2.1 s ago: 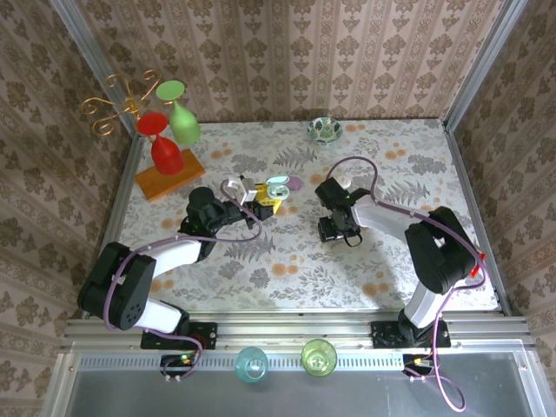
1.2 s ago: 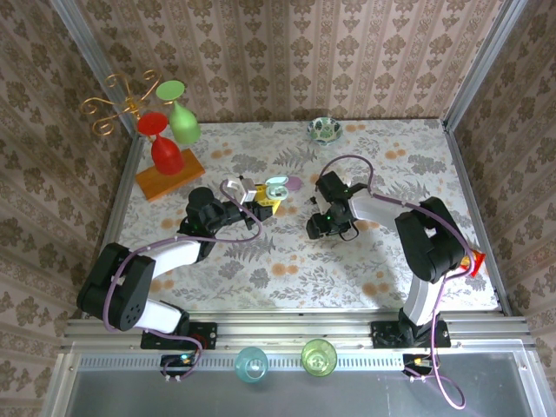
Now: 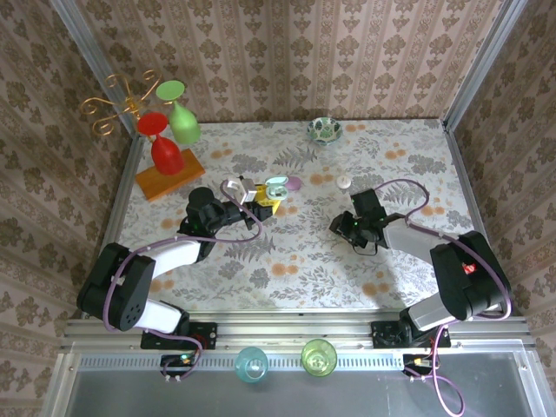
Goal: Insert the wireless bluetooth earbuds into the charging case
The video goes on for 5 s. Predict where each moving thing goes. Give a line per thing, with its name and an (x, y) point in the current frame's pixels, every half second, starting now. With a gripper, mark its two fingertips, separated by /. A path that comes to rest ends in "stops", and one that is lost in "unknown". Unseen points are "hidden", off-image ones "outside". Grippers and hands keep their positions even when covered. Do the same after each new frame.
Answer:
small wireless earbud: (330, 237) (330, 237) (327, 235) hidden hidden hidden hidden hidden hidden (283, 193) (283, 195)
robot's right gripper: (333, 228)/(341, 233) (328, 230)/(335, 236) (322, 224)/(329, 229) (321, 228)/(328, 231) (320, 233)/(326, 235) (321, 233)/(325, 235) (324, 206)/(328, 206) (300, 188)/(304, 186) (287, 188)/(291, 185) (286, 191)/(289, 187) (287, 194)/(290, 191)

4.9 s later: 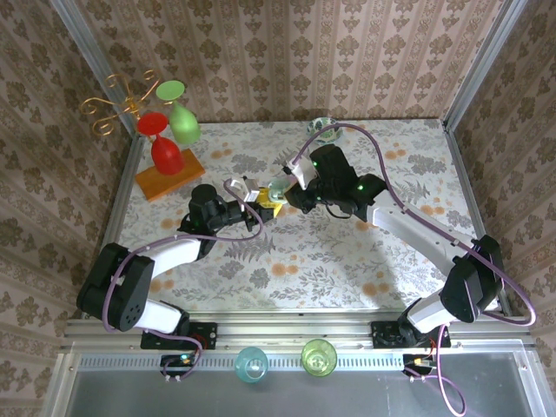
mint green charging case: (279, 191) (279, 191) (279, 189) (279, 189) (279, 189) (279, 189) (278, 188) (277, 186) (276, 184) (278, 183) (290, 181)
robot's left gripper: (276, 196)/(280, 203) (277, 196)/(280, 203) (277, 194)/(280, 202) (277, 194)/(280, 202) (277, 194)/(280, 202) (277, 193)/(280, 200) (276, 190)/(280, 198) (276, 191)/(280, 198) (275, 184)/(279, 192) (274, 182)/(278, 190) (269, 179)/(282, 203)
robot's right gripper: (287, 193)/(290, 190) (287, 195)/(291, 190) (286, 193)/(291, 188) (284, 193)/(289, 189) (284, 194)/(291, 187) (291, 185)/(303, 176) (283, 166)/(302, 161) (288, 180)/(305, 176) (288, 178)/(294, 190) (278, 178)/(278, 184) (289, 176)/(289, 180)

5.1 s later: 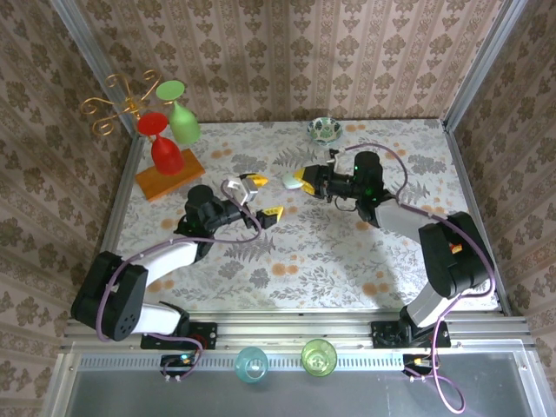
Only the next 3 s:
mint green charging case: (292, 181) (302, 193) (312, 204) (314, 207) stops
robot's left gripper: (268, 181)/(282, 206) (272, 201)/(286, 227) (273, 202)/(286, 228) (258, 191)/(275, 214) (216, 181)/(244, 194) (183, 190)/(214, 196) (167, 200)/(197, 201)
robot's right gripper: (295, 176)/(296, 181) (309, 193)/(313, 197) (313, 201)/(318, 205) (322, 185)/(341, 193) (367, 173)/(397, 178) (376, 194)/(407, 197) (375, 190)/(405, 192)

